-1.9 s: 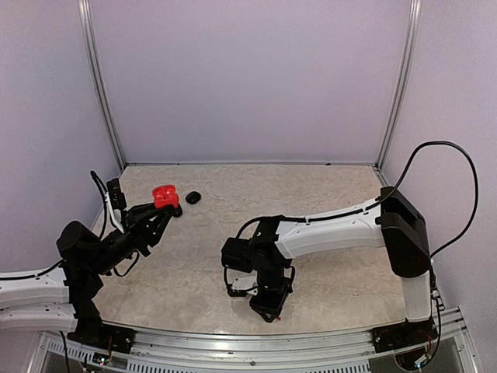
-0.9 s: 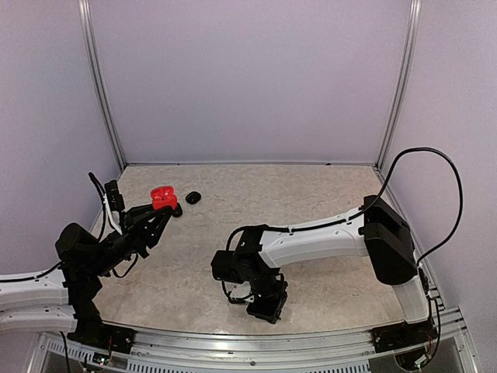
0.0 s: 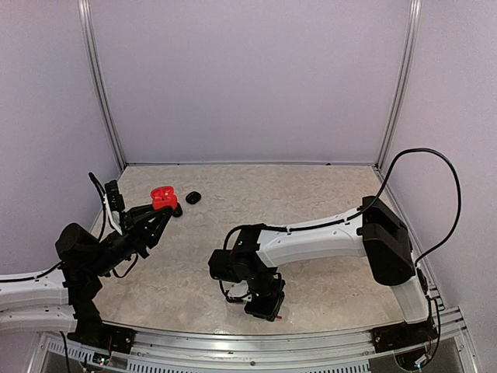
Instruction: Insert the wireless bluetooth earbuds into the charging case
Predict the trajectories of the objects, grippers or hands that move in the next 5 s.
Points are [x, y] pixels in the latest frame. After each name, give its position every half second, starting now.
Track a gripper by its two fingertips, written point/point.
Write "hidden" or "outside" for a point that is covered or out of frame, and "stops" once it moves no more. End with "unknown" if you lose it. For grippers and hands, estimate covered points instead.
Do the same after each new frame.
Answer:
red charging case: [164, 198] [175, 203] [186, 208] [192, 214] [194, 218] [192, 216] [191, 214] [193, 215] [193, 216] [193, 205] [182, 195]
red earbud: [276, 317] [254, 260] [232, 203] [217, 196] [202, 208] [199, 213] [197, 217] [196, 214] [196, 214] [218, 314] [229, 350]
robot's left gripper: [168, 203]/[170, 207] [175, 208]/[177, 212] [189, 211]/[191, 217] [200, 220]/[200, 229] [200, 223]/[200, 232] [199, 220]/[199, 230] [198, 219]/[198, 228] [200, 220]/[200, 230] [200, 221]/[200, 230] [200, 218]/[200, 227] [182, 197]/[186, 201]
robot's right gripper: [272, 320]/[274, 315] [250, 284]/[252, 280] [228, 206]/[230, 201] [216, 200]/[217, 194] [205, 209]/[205, 203] [200, 222]/[200, 216] [199, 220]/[199, 215] [198, 215]/[199, 209] [199, 215]/[199, 210] [203, 224]/[204, 215] [236, 269]/[238, 250]

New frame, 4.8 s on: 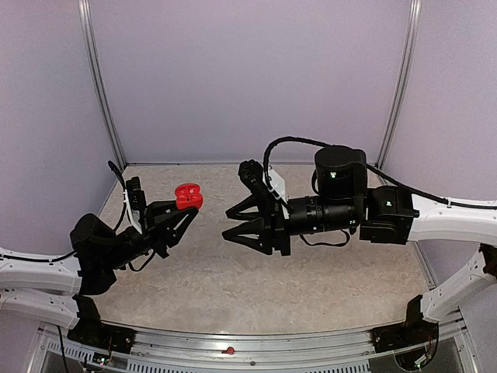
red charging case: [189, 197] [175, 193] [170, 193] [169, 193] [170, 194] [172, 195] [173, 197] [191, 215] [211, 250] [218, 267] [222, 275]
red earbud: [229, 350] [229, 350] [229, 350] [229, 350] [229, 350] [229, 351] [230, 341] [230, 300] hidden hidden hidden
robot's left gripper: [193, 202]/[195, 208] [176, 196]/[180, 200] [174, 199]/[177, 202] [172, 198]/[175, 201] [173, 199]/[177, 202] [174, 200]/[178, 204] [176, 201]/[180, 205] [188, 215]/[191, 220] [212, 256]/[211, 262] [219, 275]/[217, 282] [222, 282]/[219, 288]
robot's right gripper: [224, 235]/[227, 215] [231, 321]/[231, 305] [234, 348]/[232, 337] [232, 356]/[230, 345] [231, 359]/[229, 348] [229, 355]/[228, 349] [231, 346]/[230, 342] [230, 304]/[230, 299] [242, 275]/[242, 270] [246, 268]/[245, 263] [240, 279]/[239, 275]

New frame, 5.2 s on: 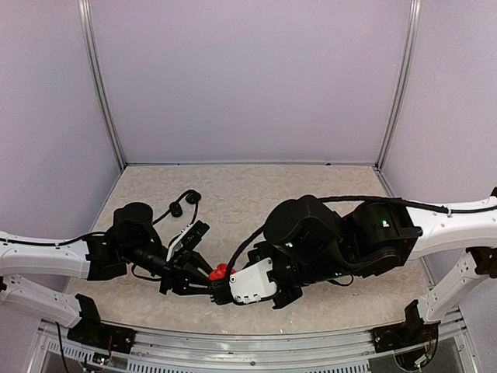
red charging case: [222, 277] [225, 280] [228, 284] [228, 287] [229, 291] [228, 288] [226, 280] [223, 271] [222, 264] [224, 267] [225, 271]
robot's left gripper: [222, 284]/[219, 290] [225, 287]/[221, 293] [227, 291]/[223, 297] [227, 294]/[224, 300] [227, 299]/[224, 305] [228, 297]/[224, 303] [225, 283]/[221, 290] [222, 267]/[219, 276] [224, 270]/[222, 278] [225, 274]/[223, 282] [227, 276]/[224, 284]
robot's right gripper: [239, 284]/[238, 279] [237, 290]/[235, 286] [239, 294]/[237, 290] [238, 296]/[237, 292] [236, 303]/[234, 299] [230, 302]/[229, 299] [240, 286]/[240, 286] [240, 269]/[238, 254] [232, 271]/[230, 255] [234, 275]/[231, 259] [233, 274]/[231, 260]

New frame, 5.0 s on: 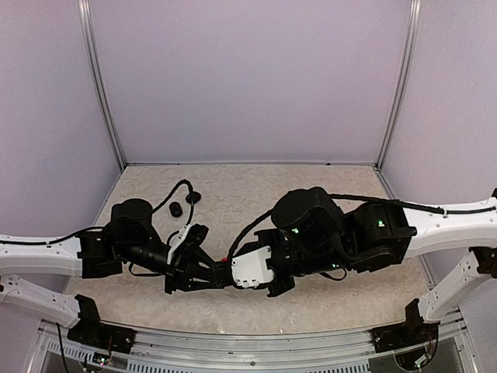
red charging case: [225, 271] [225, 271] [225, 270] [223, 267] [217, 241] [213, 221] [206, 214] [204, 215] [202, 214] [200, 212] [199, 211]
red earbud: hidden hidden hidden hidden hidden [274, 269] [302, 236] [302, 236] [302, 236] [302, 237] [297, 241]
robot's left gripper: [227, 276]/[224, 284] [226, 276]/[224, 284] [226, 275]/[224, 283] [224, 273]/[222, 280] [220, 254]/[220, 261] [213, 225]/[216, 231] [205, 219]/[209, 224] [204, 221]/[208, 225] [201, 220]/[205, 225] stops
robot's right gripper: [233, 274]/[231, 260] [233, 272]/[231, 261] [233, 272]/[231, 262] [232, 269]/[231, 262] [230, 249]/[230, 243] [267, 222]/[271, 211] [289, 228]/[297, 218] [302, 232]/[311, 227] [302, 243]/[311, 237] [301, 241]/[308, 236] [300, 238]/[303, 235]

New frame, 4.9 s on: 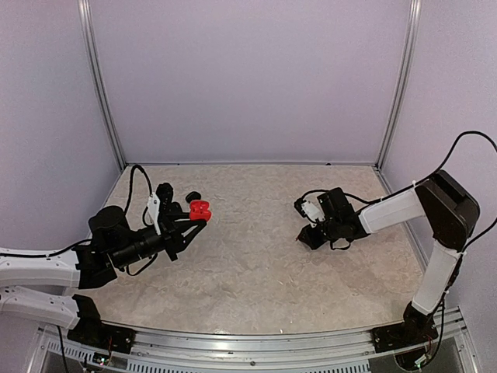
red charging case: [200, 211] [195, 206] [191, 203] [189, 203] [188, 202] [186, 201] [186, 202] [186, 202] [184, 203] [176, 203] [174, 205]
red earbud: [301, 238] [277, 264] [267, 278] [269, 278] hidden hidden hidden hidden hidden [238, 165] [215, 177]
robot's left gripper: [200, 216]/[204, 221] [196, 212]/[200, 217] [193, 210]/[197, 215] [190, 208]/[194, 213] [189, 207]/[193, 212] [187, 206]/[191, 211] [187, 207]/[190, 212] [187, 207]/[190, 212] [186, 208]/[190, 213] [179, 207]/[182, 212] [177, 208]/[181, 216]
robot's right gripper: [300, 238]/[304, 235] [281, 254]/[283, 252] [269, 283]/[269, 278] [269, 273]/[272, 258] [256, 270]/[262, 259] [266, 284]/[272, 274] [269, 285]/[273, 277] [268, 284]/[270, 278] [261, 269]/[263, 265] [243, 184]/[245, 180] [213, 181]/[215, 177]

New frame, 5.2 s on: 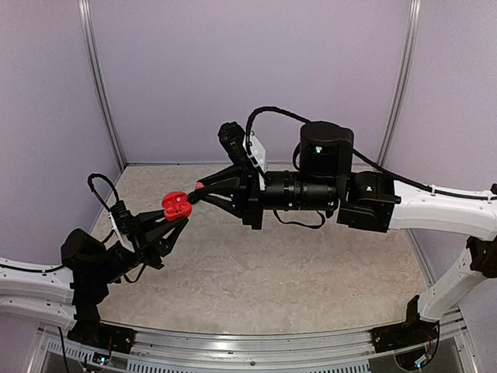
red charging case: [176, 207] [176, 206] [173, 205] [170, 204] [168, 202] [166, 201] [167, 201] [169, 202] [172, 203] [176, 205] [180, 207]
red earbud: [200, 186] [185, 192] [178, 196] [175, 195] [173, 195] [171, 195] [171, 199] [173, 203] [176, 203] [179, 204] [184, 206]
robot's left gripper: [181, 209]/[185, 217] [180, 209]/[185, 217] [179, 208]/[183, 216] [177, 207]/[181, 215] [175, 205]/[179, 213] [172, 202]/[176, 210] [174, 204]/[178, 212] [174, 204]/[178, 212] [178, 206]/[181, 214] [180, 208]/[183, 216] [186, 211]/[189, 219]
robot's right gripper: [197, 192]/[199, 187] [182, 199]/[184, 195] [177, 202]/[178, 198] [172, 202]/[174, 198] [171, 203]/[174, 196] [170, 202]/[174, 194] [172, 208]/[178, 193] [182, 196]/[188, 181] [183, 200]/[186, 191] [182, 203]/[184, 197] [191, 199]/[194, 191]

